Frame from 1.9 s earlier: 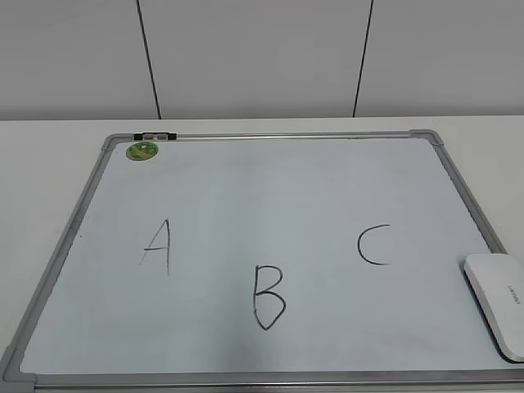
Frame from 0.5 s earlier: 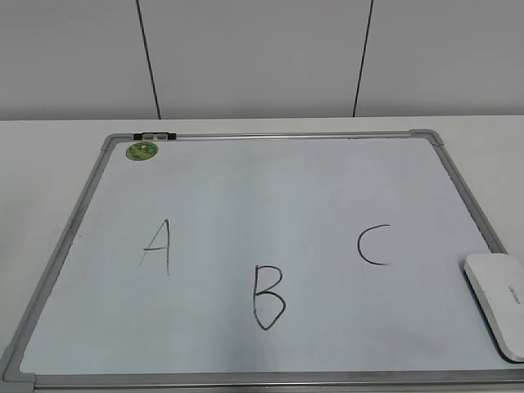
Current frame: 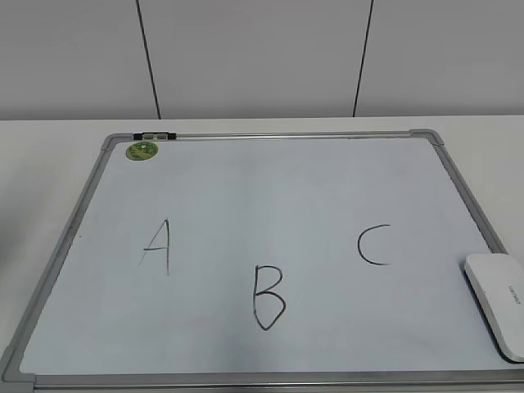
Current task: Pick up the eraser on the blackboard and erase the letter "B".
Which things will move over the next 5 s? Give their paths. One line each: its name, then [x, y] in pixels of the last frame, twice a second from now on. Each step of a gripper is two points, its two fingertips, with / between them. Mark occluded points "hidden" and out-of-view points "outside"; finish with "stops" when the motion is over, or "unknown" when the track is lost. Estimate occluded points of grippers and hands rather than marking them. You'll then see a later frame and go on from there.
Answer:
robot's left gripper: outside [22, 174]/[64, 172] [81, 198]/[114, 197] [84, 204]/[114, 205] [82, 210]/[106, 209] [88, 209]/[108, 209] [97, 217]/[108, 216] [103, 217]/[105, 217] stops

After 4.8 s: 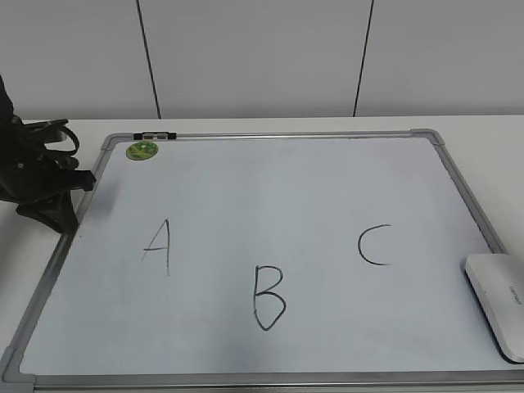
white board eraser: [502, 306] [502, 306] [502, 306] [502, 306] [502, 306] [502, 306] [503, 295] [503, 281] [458, 255] [374, 260] [341, 265]
robot's right gripper: outside [513, 290]/outside [487, 296]/outside [480, 301]/outside [484, 306]/outside [485, 306]/outside [490, 306]/outside [491, 280]/outside [437, 253]/[478, 244] [345, 258]/[381, 241] [315, 266]/[350, 249]

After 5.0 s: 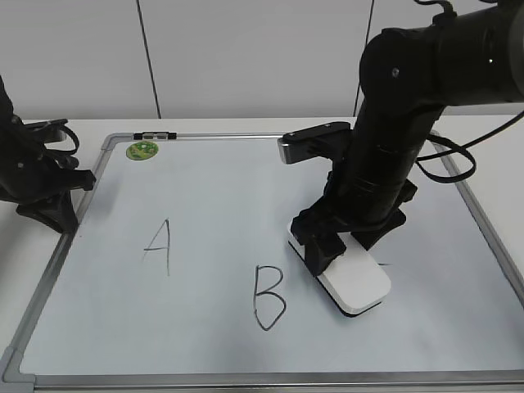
white board eraser: [339, 265] [332, 269] [322, 268] [311, 273] [277, 300] [265, 306] [283, 290] [299, 275] [308, 258] [290, 221] [310, 185]
robot's right gripper: [315, 267]/[349, 249] [301, 284]/[334, 264] [296, 260]/[327, 239] [294, 278]/[324, 256] [250, 315]/[277, 283] [236, 327]/[263, 292] [265, 292]/[295, 267] [274, 283]/[304, 260] [294, 267]/[325, 246] [265, 220]/[296, 201] [283, 193]/[314, 172]

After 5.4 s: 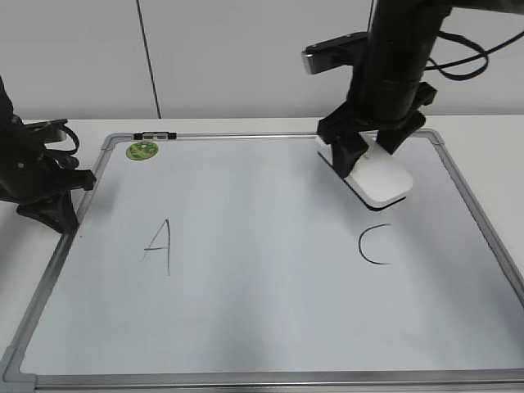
white board eraser: [364, 168] [465, 189] [466, 199] [463, 209] [462, 214] stops
robot's left gripper: [104, 218]/[106, 218] [104, 218]/[106, 218] [104, 218]/[106, 217] [104, 218]/[106, 217] [104, 218]/[106, 217] [97, 218]/[112, 216] [83, 173]/[111, 172] [57, 77]/[89, 75] outside outside outside
robot's right gripper: [345, 170]/[378, 155] [442, 184]/[480, 180] [444, 196]/[482, 194] [440, 210]/[477, 208] [441, 202]/[484, 201] [425, 138]/[465, 139] [450, 88]/[495, 87] [521, 62]/outside outside outside outside

